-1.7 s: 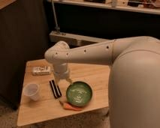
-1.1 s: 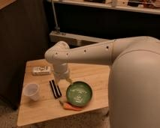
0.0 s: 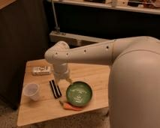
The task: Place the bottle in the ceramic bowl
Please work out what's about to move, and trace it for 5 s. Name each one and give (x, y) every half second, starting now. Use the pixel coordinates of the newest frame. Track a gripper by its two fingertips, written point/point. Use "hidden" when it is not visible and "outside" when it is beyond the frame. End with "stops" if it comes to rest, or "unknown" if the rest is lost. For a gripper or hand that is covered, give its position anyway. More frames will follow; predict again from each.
robot's right gripper: (56, 84)/(71, 82) (56, 84)/(71, 82) (59, 77)/(74, 75) (64, 66)/(77, 65) (63, 65)/(77, 63) (59, 60)/(70, 53) (56, 61)/(66, 54) (51, 60)/(60, 53) (51, 61)/(59, 53) (51, 61)/(59, 53) (49, 59)/(55, 50)

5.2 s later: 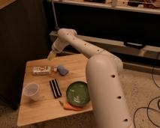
clear bottle with white label: (44, 70) (44, 70) (44, 70) (44, 70) (44, 70) (43, 70) (44, 68) (48, 66) (56, 66) (68, 73) (80, 82)
robot's right gripper: (48, 59)/(52, 50) (48, 63)/(51, 54) (47, 68)/(49, 59) (48, 71)/(50, 61) (47, 71)/(48, 62) (46, 72)/(47, 64) (46, 67)/(47, 66) (49, 60)/(49, 59) (61, 64)/(61, 63) (75, 72)/(75, 71) (86, 81)/(86, 81)

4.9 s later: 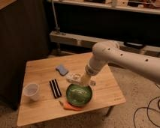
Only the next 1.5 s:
clear bottle with white label: (80, 80) (80, 89) (81, 90) (84, 86)
robot's right gripper: (85, 79)/(85, 78) (84, 87)/(85, 86) (82, 91)/(87, 83) (82, 89)/(91, 77)

